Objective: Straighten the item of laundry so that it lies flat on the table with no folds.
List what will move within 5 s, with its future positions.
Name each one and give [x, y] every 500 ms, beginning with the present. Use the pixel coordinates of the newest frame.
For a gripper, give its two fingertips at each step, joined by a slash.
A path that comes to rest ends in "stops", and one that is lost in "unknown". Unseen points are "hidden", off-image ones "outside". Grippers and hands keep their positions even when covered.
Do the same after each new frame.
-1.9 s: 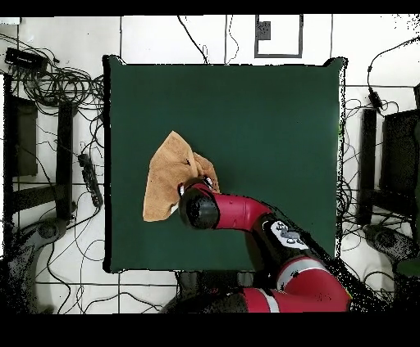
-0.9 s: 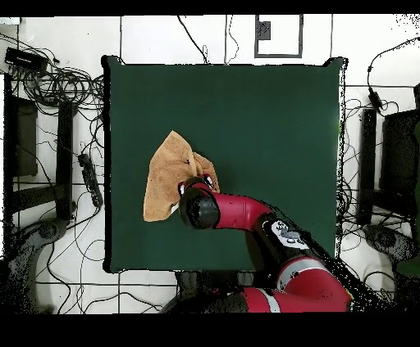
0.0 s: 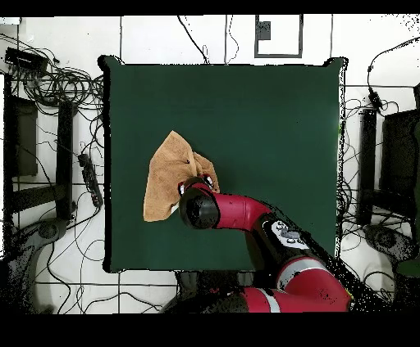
tan towel: [178, 178] [178, 178] [178, 177] [177, 175] [176, 174] [177, 172] [187, 168] [195, 164] [204, 164] [210, 164] [216, 163]
gripper: [194, 177]/[194, 177] [194, 177]/[194, 177] [194, 175]/[194, 175] [189, 171]/[189, 171] [189, 167]/[189, 167] [189, 165]/[190, 165] [196, 167]/[196, 167] [201, 168]/[202, 168] [210, 166]/[210, 166] [220, 168]/[220, 168] [224, 166]/[224, 166]

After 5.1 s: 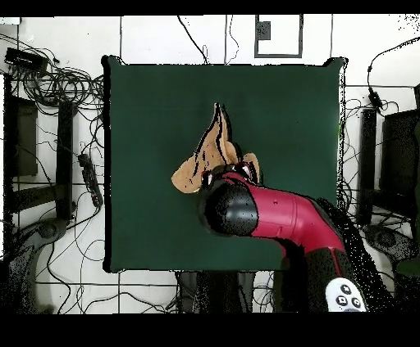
tan towel: [217, 162] [214, 160] [199, 163] [191, 162] [186, 159] [183, 157] stops
gripper: [228, 166]/[228, 166] [223, 163]/[223, 163] [203, 164]/[203, 164] [195, 157]/[195, 157] [180, 144]/[180, 144] [169, 138]/[169, 138] [164, 135]/[164, 135] [153, 136]/[164, 127] [147, 127]/[158, 118] [156, 116]/[168, 107] [202, 96]/[216, 87]

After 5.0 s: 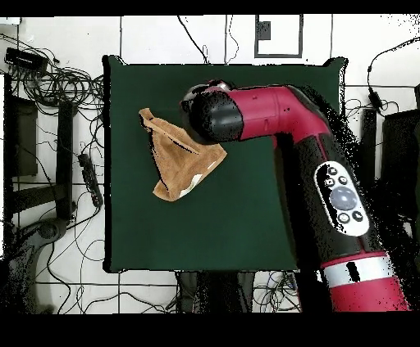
gripper: [216, 89]/[230, 81] [232, 77]/[247, 69] [230, 79]/[244, 71] [229, 81]/[244, 74] [237, 87]/[252, 81] [241, 102]/[254, 97] [240, 110]/[253, 106] [238, 124]/[251, 121] [238, 130]/[251, 127] [239, 123]/[253, 120] [238, 119]/[252, 117]

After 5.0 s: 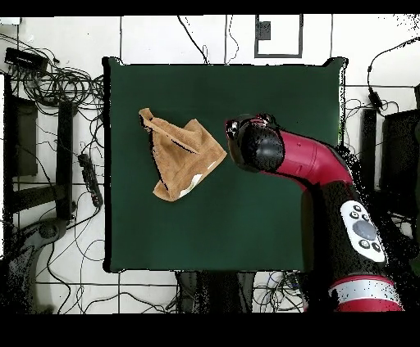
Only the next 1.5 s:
gripper: [239, 120]/[253, 117] [235, 121]/[249, 120] [229, 128]/[243, 127] [224, 136]/[237, 136]

